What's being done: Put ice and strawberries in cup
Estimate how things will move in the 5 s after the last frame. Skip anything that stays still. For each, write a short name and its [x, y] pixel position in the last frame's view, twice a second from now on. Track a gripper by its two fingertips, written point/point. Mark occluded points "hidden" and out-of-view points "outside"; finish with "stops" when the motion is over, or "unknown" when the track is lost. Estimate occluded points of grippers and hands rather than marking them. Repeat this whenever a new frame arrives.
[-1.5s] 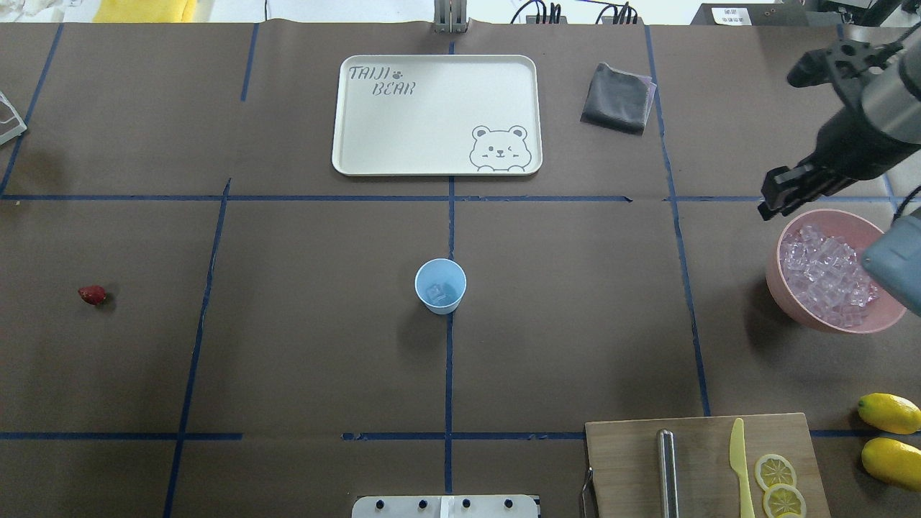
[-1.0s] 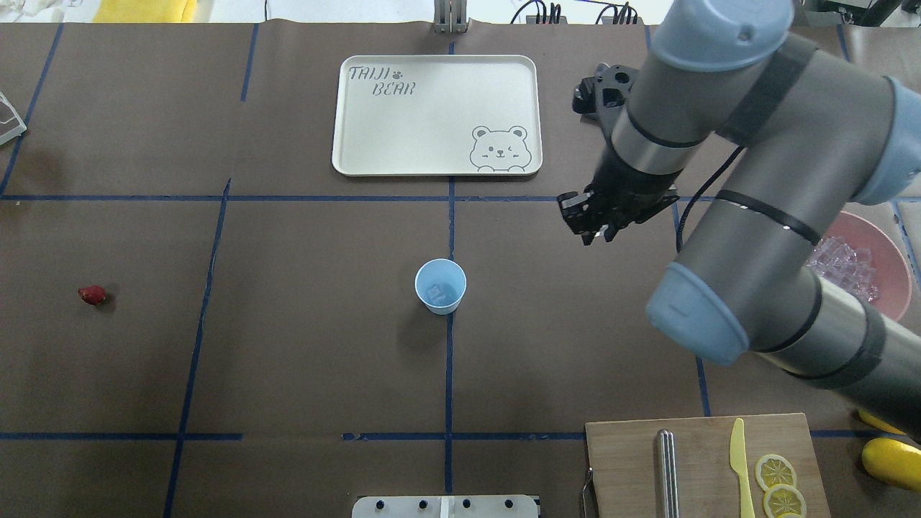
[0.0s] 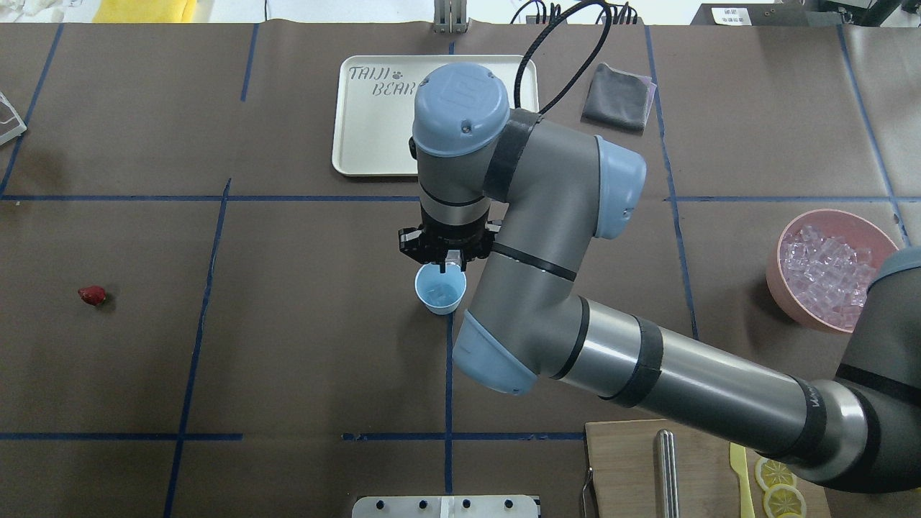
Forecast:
clear ice cube: [453, 260] [446, 266] [439, 272] [438, 281] [442, 291] stops
robot's left gripper: outside outside outside outside outside outside outside/[0, 224] outside/[61, 249] [41, 285]/[100, 276] [63, 287]/[119, 280] [71, 288]/[126, 280]
robot's right gripper: [440, 268]/[455, 267] [430, 272]/[445, 271] [430, 275]/[446, 274] [423, 276]/[454, 273] [416, 268]/[460, 264] [468, 214]/[531, 212] [591, 172]/[655, 161] [695, 145]/[757, 128] [753, 135]/[815, 118] [770, 136]/[832, 120] [772, 135]/[835, 120]

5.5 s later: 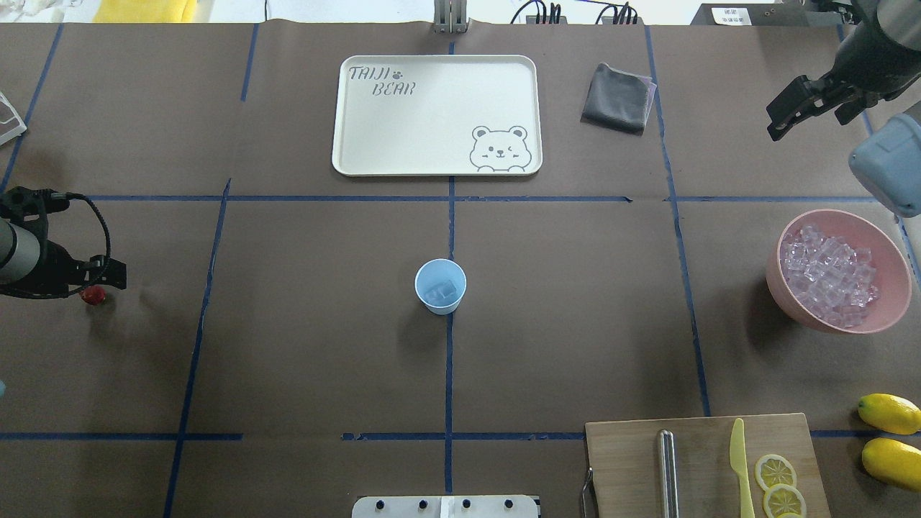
red strawberry: [94, 295] [94, 295] [94, 295] [90, 300] [94, 297] [116, 273] [202, 269] [288, 265] [361, 263] [399, 269] [431, 274]
robot's left gripper: [69, 291]/[123, 284] [69, 293]/[120, 286] [78, 294]/[111, 289] [84, 298]/[102, 296] [76, 300]/[95, 296] [110, 271]/[130, 267] [197, 243]/[218, 240] [285, 247]/[305, 244] [360, 263]/[379, 259] [400, 272]/[419, 268] [425, 275]/[443, 271]
robot's right gripper: [773, 136]/[836, 120] [773, 136]/[836, 121] [773, 135]/[836, 120] [774, 135]/[837, 120] [786, 131]/[849, 118] [867, 135]/outside outside outside outside outside outside

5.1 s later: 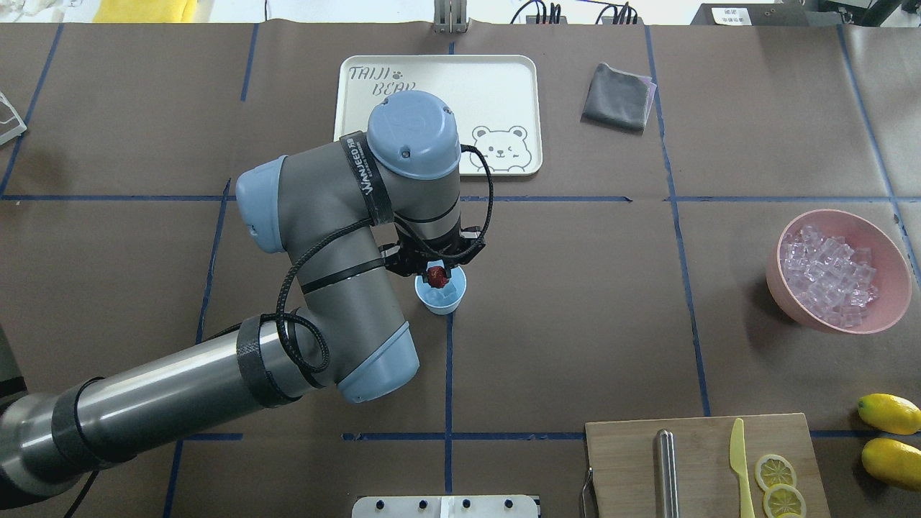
red strawberry: [437, 275] [440, 280] [433, 295] stops
robot's left gripper: [427, 275]/[446, 272] [429, 275]/[449, 271] [409, 276]/[467, 265] [386, 260]/[444, 251] [316, 231]/[378, 228] [206, 192]/[272, 196] [48, 146]/[117, 159] outside outside outside outside

